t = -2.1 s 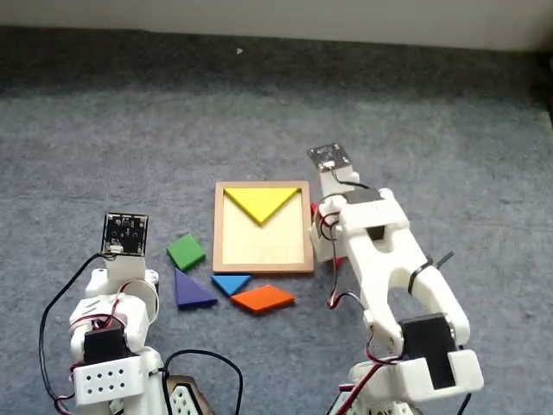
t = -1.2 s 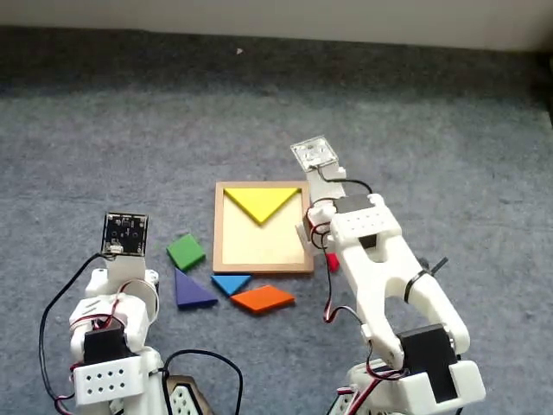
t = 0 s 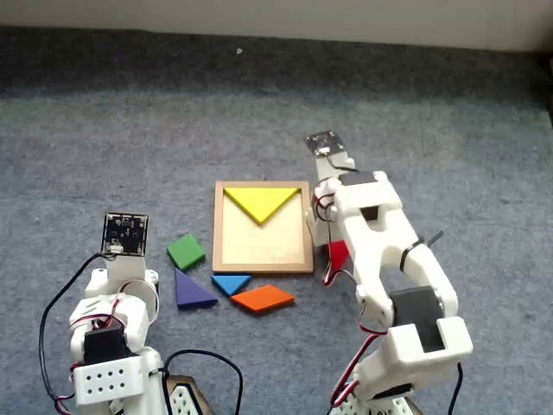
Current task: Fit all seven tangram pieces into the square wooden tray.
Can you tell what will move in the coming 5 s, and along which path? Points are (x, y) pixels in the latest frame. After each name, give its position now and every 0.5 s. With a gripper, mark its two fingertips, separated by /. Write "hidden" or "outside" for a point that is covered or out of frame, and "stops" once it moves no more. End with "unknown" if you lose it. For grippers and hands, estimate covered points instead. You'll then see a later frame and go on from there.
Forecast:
large red triangle: (335, 233) (316, 232) (265, 228) (254, 227) (242, 225) (240, 225) stops
right gripper: (323, 237)/(355, 227) (304, 237)/(336, 225) (252, 235)/(284, 220) (241, 232)/(273, 218) (230, 228)/(261, 216) (238, 229)/(265, 217) (246, 230)/(270, 219) (253, 229)/(273, 218) (255, 218)/(275, 208) (256, 207)/(276, 198) (288, 190)/(309, 183)

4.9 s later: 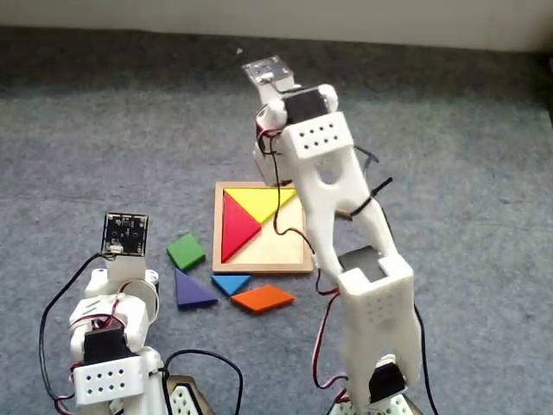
green square: (186, 252) (186, 252) (186, 252) (186, 252) (186, 252) (186, 252) (186, 252) (194, 239) hidden hidden hidden
left gripper: (131, 290)/(123, 290) (131, 290)/(123, 290) (130, 290)/(122, 290) (137, 287)/(125, 280) (172, 278)/(154, 258) (196, 271)/(175, 243) (197, 265)/(178, 242) (203, 252)/(185, 229) (254, 252)/(235, 231) (293, 251)/(274, 230) (288, 242)/(269, 220)
right gripper: (278, 184)/(299, 176) (327, 214)/(349, 209) (359, 258)/(380, 257) (376, 253)/(396, 256) (382, 250)/(402, 254) (386, 248)/(406, 253) (386, 248)/(406, 253) (391, 248)/(410, 254) (399, 248)/(418, 255) (405, 248)/(423, 256) (405, 248)/(423, 256)

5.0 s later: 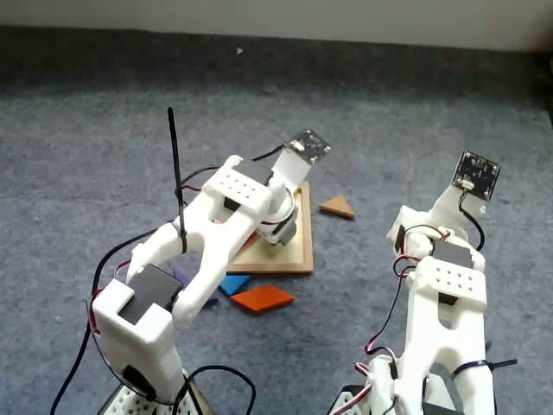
green square: hidden (279, 236) (280, 236) (280, 234) (281, 225) (280, 225) (280, 226) (280, 226) (280, 226) (282, 224) hidden
left gripper: (288, 242)/(269, 220) (287, 242)/(266, 219) (274, 225)/(256, 204) (273, 222)/(260, 207) (272, 218)/(261, 207) (266, 215)/(256, 205) (255, 228)/(245, 220) (219, 286)/(205, 272) (216, 300)/(198, 277) (232, 305)/(212, 271) (241, 297)/(224, 266)

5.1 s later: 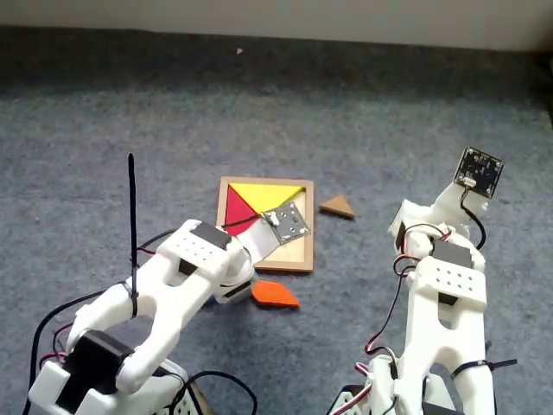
large red triangle: (240, 222) (240, 218) (240, 213) stops
small blue triangle: (239, 276) hidden hidden hidden hidden hidden (289, 192) (290, 188) (290, 188) (290, 188) (298, 200)
left gripper: (242, 295)/(226, 265) (245, 274)/(230, 249) (248, 253)/(234, 233) (263, 233)/(249, 217) (296, 216)/(281, 202) (303, 211)/(287, 198) (299, 202)/(283, 188) (292, 197)/(275, 183) (283, 195)/(269, 182) (275, 193)/(264, 182) (293, 206)/(283, 197)

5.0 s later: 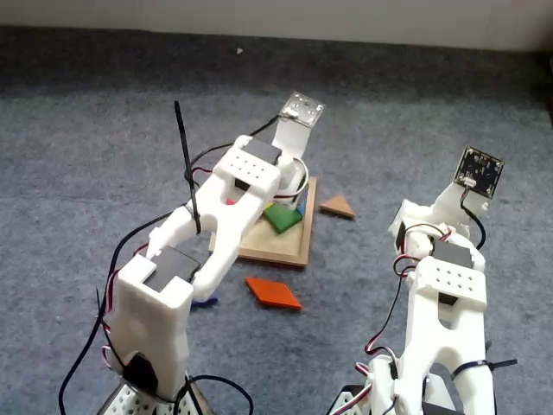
orange parallelogram: (273, 293) (273, 293) (273, 293) (273, 293) (273, 293) (275, 296) (276, 276) (259, 241) (246, 223) stops
left gripper: (293, 206)/(283, 197) (291, 207)/(282, 198) (272, 204)/(262, 195) (255, 231)/(243, 217) (278, 297)/(259, 271) (284, 312)/(267, 285) (284, 290)/(269, 266) (267, 257)/(251, 233) (254, 240)/(238, 217) stops

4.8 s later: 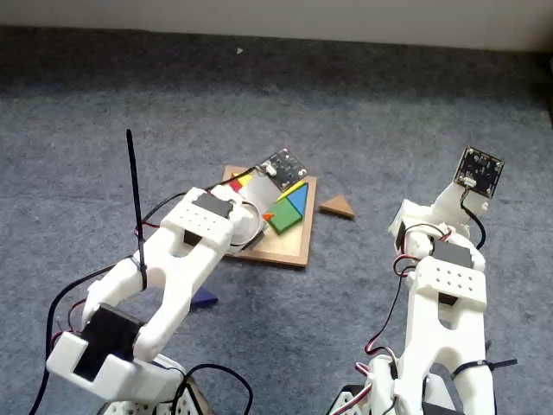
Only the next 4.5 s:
orange parallelogram: (242, 221) (242, 227) (242, 229) hidden hidden (245, 234) stops
left gripper: (252, 238)/(235, 214) (252, 241)/(234, 218) (252, 243)/(232, 220) (250, 242)/(232, 223) (244, 244)/(230, 229) (247, 253)/(235, 240) (248, 251)/(236, 239) (224, 249)/(213, 240) (191, 256)/(180, 250) (158, 262)/(147, 259)
right gripper: (407, 243)/(425, 251) (407, 243)/(425, 251) (407, 243)/(425, 251) (407, 243)/(425, 251) (407, 243)/(425, 251) (407, 243)/(425, 251) (407, 243)/(425, 251) (392, 237)/(412, 241) (368, 228)/(389, 224) (344, 219)/(367, 207)

